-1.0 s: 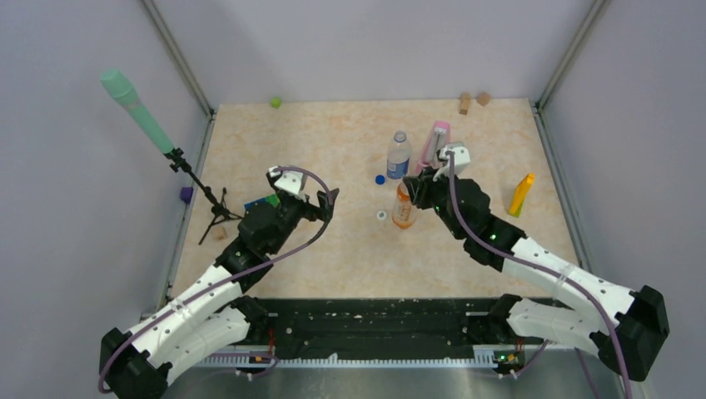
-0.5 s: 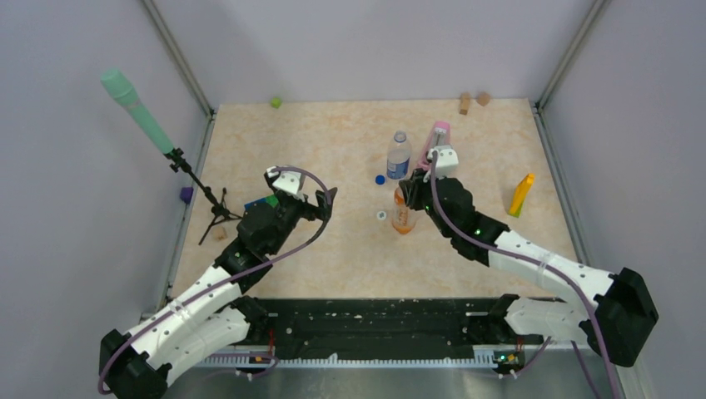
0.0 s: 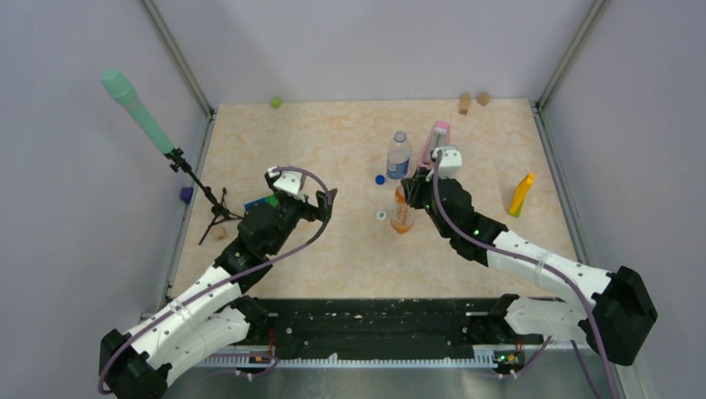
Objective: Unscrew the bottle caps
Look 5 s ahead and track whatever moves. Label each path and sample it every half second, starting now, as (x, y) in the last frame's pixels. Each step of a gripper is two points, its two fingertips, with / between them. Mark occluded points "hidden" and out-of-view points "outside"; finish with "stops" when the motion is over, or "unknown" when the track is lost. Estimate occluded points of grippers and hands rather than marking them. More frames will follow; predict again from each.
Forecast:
robot's left gripper: (302, 176)/(335, 189) (303, 176)/(336, 189) (303, 177)/(336, 190) (304, 178)/(336, 191) (304, 179)/(337, 193) (304, 179)/(336, 193) (304, 180)/(337, 193) (302, 179)/(334, 191) (286, 170)/(322, 171) (269, 153)/(304, 150) (234, 163)/(268, 149)
robot's right gripper: (405, 180)/(413, 179) (403, 179)/(415, 179) (399, 186)/(417, 184) (395, 184)/(411, 182) (399, 183)/(408, 181) (405, 176)/(414, 174) (400, 178)/(417, 175) (406, 177)/(428, 173) (437, 164)/(469, 162) (493, 135)/(527, 143) (499, 154)/(530, 164)

